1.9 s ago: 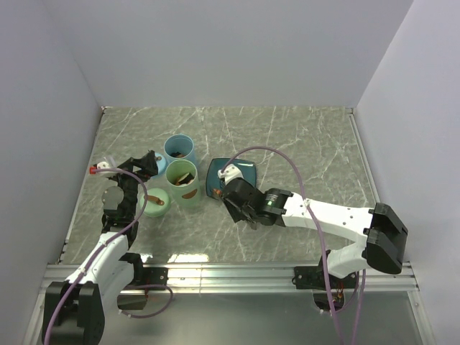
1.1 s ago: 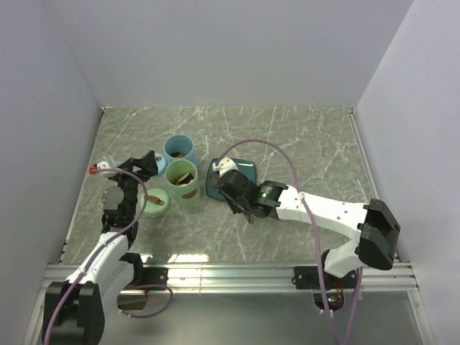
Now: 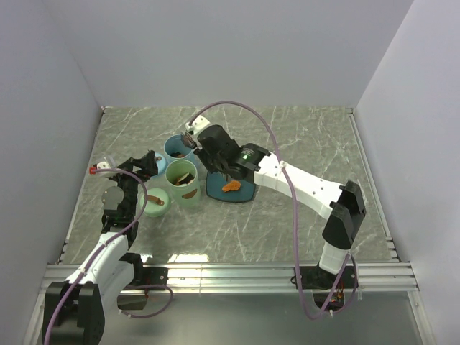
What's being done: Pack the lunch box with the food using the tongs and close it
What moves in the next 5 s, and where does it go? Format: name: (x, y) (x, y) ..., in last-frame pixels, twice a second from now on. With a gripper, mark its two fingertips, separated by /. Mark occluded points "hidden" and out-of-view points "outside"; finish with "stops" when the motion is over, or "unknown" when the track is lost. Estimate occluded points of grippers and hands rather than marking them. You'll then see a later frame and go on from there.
metal tongs: (206, 157) (202, 155) (228, 158) (251, 186) (251, 199) (249, 203) (246, 204) (242, 201) (237, 187) (227, 162) (209, 156)
orange fried chicken piece: (231, 186) (231, 186) (231, 186) (231, 186) (231, 186) (232, 185) (231, 183) (227, 178) (220, 167) (210, 142) (189, 139)
robot's right gripper: (206, 160)/(211, 157) (202, 158)/(211, 151) (229, 165)/(239, 160) (251, 196)/(262, 193) (247, 204)/(258, 201) (244, 207)/(256, 204) (243, 209)/(254, 205) (242, 204)/(248, 202) (238, 192)/(243, 190) (231, 167)/(236, 165) (212, 163)/(217, 160)

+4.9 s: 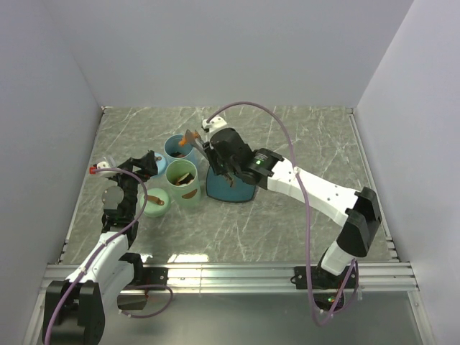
metal tongs: (209, 156) (208, 156) (206, 155) (221, 151) (252, 152) (276, 164) (275, 169) (275, 173) (275, 175) stops
orange fried chicken piece: (189, 138) (187, 145) (185, 150) stops
robot's right gripper: (212, 162)/(217, 159) (207, 163)/(216, 158) (205, 163)/(214, 156) (213, 159)/(224, 153) (252, 157)/(264, 154) (273, 167)/(284, 166) (270, 177)/(281, 176) (272, 184)/(283, 183) (271, 179)/(282, 178) (269, 178)/(282, 177) (267, 178)/(281, 176)

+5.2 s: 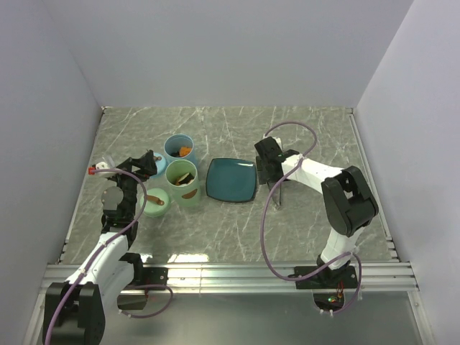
blue lid with brown strap: (154, 165) (154, 165) (154, 165) (154, 165) (154, 165) (153, 166) (150, 166) (147, 160) (151, 137) (174, 142) (179, 144)
robot's left gripper: (131, 158)/(150, 150) (130, 159)/(150, 151) (130, 158)/(150, 148) (136, 149)/(157, 143) (142, 157)/(161, 155) (145, 157)/(158, 156) (148, 158)/(151, 157) (139, 150)/(141, 149) (143, 127)/(145, 127) (172, 134)/(174, 134) (179, 137)/(180, 137)
robot's right gripper: (267, 181)/(283, 179) (267, 171)/(285, 169) (253, 141)/(272, 138) (245, 133)/(262, 129) (246, 132)/(262, 128) (246, 132)/(262, 128) (246, 132)/(262, 128) (246, 133)/(263, 129) stops

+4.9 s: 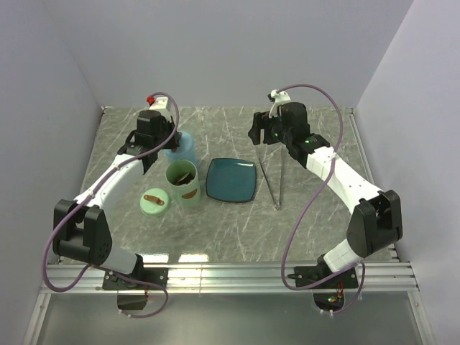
green lid with brown strap: (155, 202) (155, 202) (155, 202) (155, 202) (155, 202) (155, 202) (155, 202) (156, 201) (157, 198) (155, 196) (140, 188)
robot's left gripper: (177, 136)/(179, 136) (182, 136)/(184, 136) (179, 135)/(188, 135) (168, 134)/(191, 134) (129, 161)/(153, 148) (137, 198)/(157, 183) (148, 200)/(163, 187) (147, 199)/(157, 189) (152, 195)/(156, 190) (152, 191)/(152, 191) (137, 185)/(137, 185)

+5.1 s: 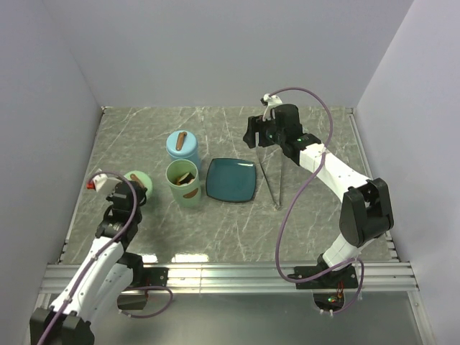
green lid with brown strap: (137, 186) (149, 169) (162, 162) (172, 165) (180, 169) stops
robot's left gripper: (135, 182)/(135, 182) (136, 161)/(136, 161) (160, 160)/(160, 160) (169, 164)/(169, 164) (175, 167)/(175, 167) (179, 165)/(179, 165) (176, 166)/(177, 166) (167, 166)/(180, 158) (132, 150)/(154, 140) (111, 150)/(133, 135) (108, 151)/(131, 136)
robot's right gripper: (244, 138)/(260, 134) (244, 138)/(260, 134) (247, 139)/(263, 135) (248, 138)/(264, 134) (248, 138)/(264, 134) (248, 138)/(264, 134) (248, 138)/(264, 134) (248, 138)/(264, 134) (252, 142)/(269, 139) (275, 137)/(294, 136) (277, 134)/(297, 134)

